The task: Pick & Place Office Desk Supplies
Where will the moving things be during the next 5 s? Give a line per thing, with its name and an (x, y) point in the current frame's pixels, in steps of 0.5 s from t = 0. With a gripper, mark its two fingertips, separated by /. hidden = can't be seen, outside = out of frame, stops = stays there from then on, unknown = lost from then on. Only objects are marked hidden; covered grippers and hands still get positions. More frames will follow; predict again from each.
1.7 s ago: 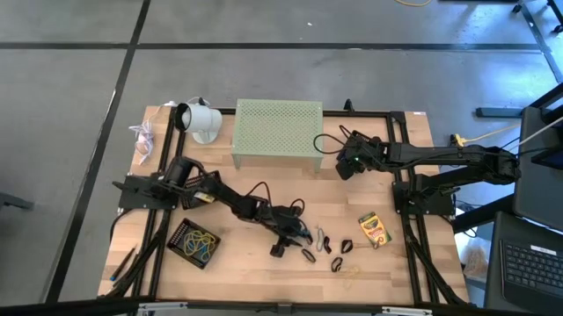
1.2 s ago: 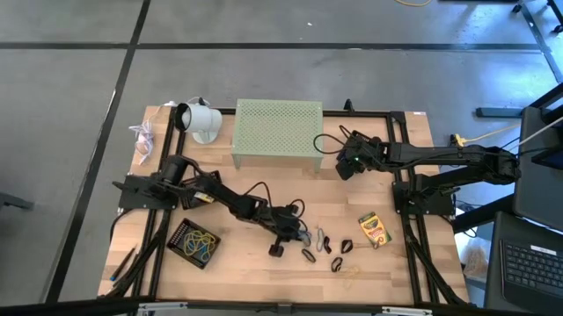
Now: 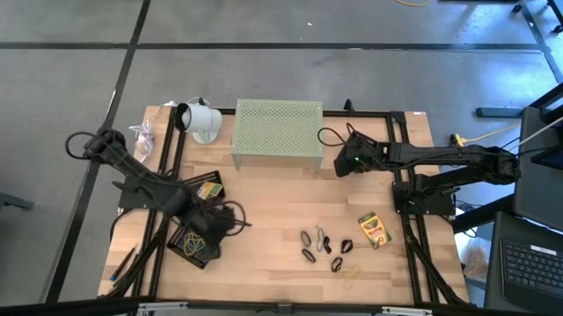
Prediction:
black oval elastic band: (305, 238) (305, 238) (305, 238) (305, 238) (305, 238) (305, 238) (305, 238) (305, 238) (305, 238) (306, 234) (312, 217)
robot's left gripper: (226, 235)/(226, 235) (202, 233)/(202, 234) (195, 233)/(196, 238) (235, 224)/(236, 231) (272, 230)/(270, 237) (293, 228)/(291, 234) (304, 235)/(300, 241) (305, 234)/(302, 239) (307, 238)/(304, 243) (305, 240)/(305, 240) (316, 221)/(316, 221)
robot's right gripper: (341, 163)/(350, 160) (341, 163)/(350, 160) (341, 163)/(349, 160) (341, 163)/(349, 160) (341, 163)/(349, 160) (341, 163)/(349, 160) (334, 153)/(342, 150) (310, 186)/(309, 176) (333, 181)/(330, 169) (342, 191)/(337, 179) (342, 194)/(337, 182)

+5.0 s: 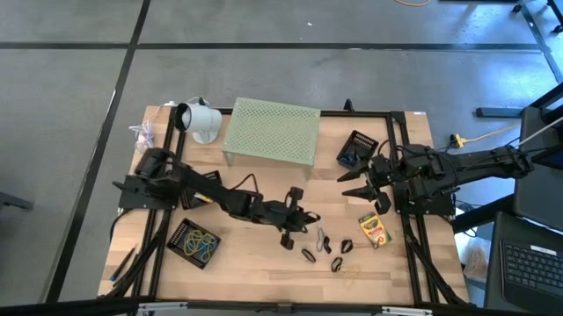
black oval elastic band: (312, 217) (300, 209) (297, 211) hidden hidden hidden hidden hidden hidden hidden hidden
robot's left gripper: (316, 221)/(316, 221) (304, 210)/(304, 210) (303, 213)/(303, 213) (270, 228)/(270, 228) (202, 243)/(202, 243) (197, 246)/(197, 246) (197, 242)/(198, 248) (224, 229)/(225, 237) (288, 241)/(286, 248) (308, 247)/(305, 254) (310, 255)/(307, 261)

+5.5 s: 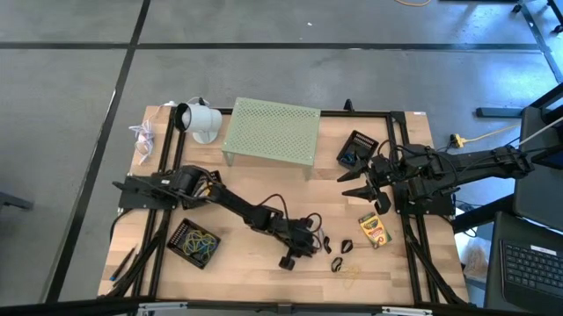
black oval elastic band: (308, 253) (311, 230) (299, 207) hidden hidden hidden hidden hidden hidden hidden hidden
robot's left gripper: (313, 253)/(311, 256) (316, 233)/(316, 233) (301, 202)/(301, 202) (301, 218)/(301, 218) (251, 239)/(251, 239) (190, 233)/(191, 234) (189, 235)/(191, 241) (212, 224)/(214, 229) (259, 221)/(259, 227) (270, 231)/(271, 236) (269, 234)/(269, 240)
robot's right gripper: (342, 194)/(337, 182) (342, 194)/(337, 182) (342, 194)/(337, 182) (342, 194)/(337, 182) (342, 194)/(337, 182) (342, 194)/(337, 182) (342, 194)/(337, 182) (342, 193)/(337, 181) (331, 195)/(327, 183) (335, 223)/(334, 214) (349, 242)/(347, 232)

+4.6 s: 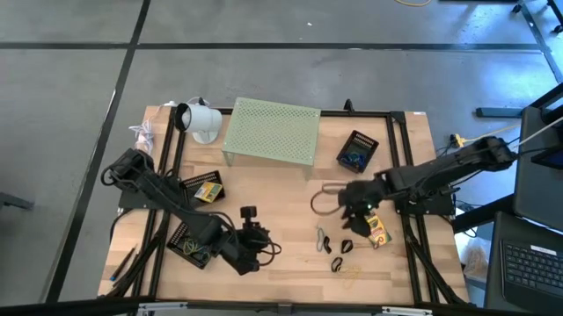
wide black elastic band: (347, 246) (347, 246) (348, 247) (350, 245) (336, 234) (318, 223) (300, 211) stops
robot's left gripper: (270, 232)/(270, 238) (269, 234)/(269, 240) (268, 234)/(269, 240) (268, 234)/(269, 239) (272, 219)/(273, 225) (287, 207)/(290, 219) (298, 209)/(302, 221) (300, 207)/(304, 217) (302, 213)/(302, 214) (302, 214)/(302, 215) (301, 210)/(304, 218)
robot's right gripper: (343, 229)/(342, 219) (350, 245)/(348, 235) (350, 246)/(347, 235) (349, 241)/(349, 241) (324, 222)/(324, 222) (300, 201)/(300, 201) (296, 203)/(296, 203) (294, 203)/(294, 203) (296, 199)/(296, 198) stops

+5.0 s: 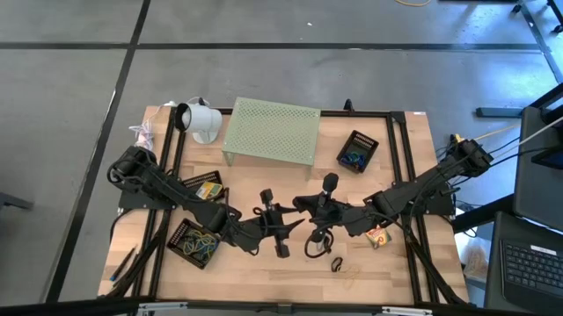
robot's left gripper: (301, 210)/(304, 218) (305, 212)/(305, 212) (301, 211)/(301, 211) (285, 222)/(285, 222) (221, 245)/(221, 246) (200, 243)/(200, 243) (197, 243)/(199, 248) (203, 242)/(206, 247) (210, 237)/(213, 243) (211, 237)/(213, 243) (230, 217)/(232, 223)
robot's right gripper: (296, 199)/(296, 198) (296, 199)/(296, 198) (295, 202)/(297, 194) (302, 221)/(303, 204) (305, 231)/(304, 215) (305, 230)/(304, 215) (305, 231)/(305, 215) (321, 238)/(323, 225) (326, 250)/(333, 240) (329, 247)/(332, 241) (328, 243)/(329, 243)

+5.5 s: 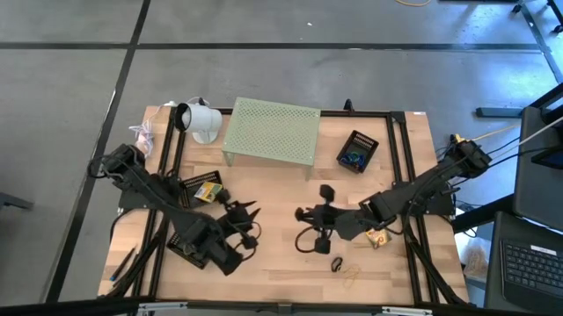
twisted black elastic band: (299, 214) (297, 222) (296, 230) (295, 232) (295, 232) (294, 230) (282, 232) hidden hidden hidden hidden
robot's left gripper: (257, 202)/(260, 207) (286, 225)/(286, 232) (294, 238)/(292, 247) (301, 226)/(299, 241) (298, 230)/(297, 239) (296, 233)/(296, 233) (286, 228)/(286, 228) (219, 248)/(219, 248) (204, 246)/(205, 249) (203, 243)/(205, 250) (208, 236)/(210, 243)
robot's right gripper: (299, 218)/(299, 217) (294, 224)/(294, 223) (295, 232)/(295, 231) (295, 233)/(294, 233) (294, 231)/(294, 230) (293, 231)/(292, 228) (305, 244)/(302, 229) (317, 250)/(315, 235) (317, 250)/(315, 235) (320, 247)/(320, 233) (322, 241)/(327, 229)

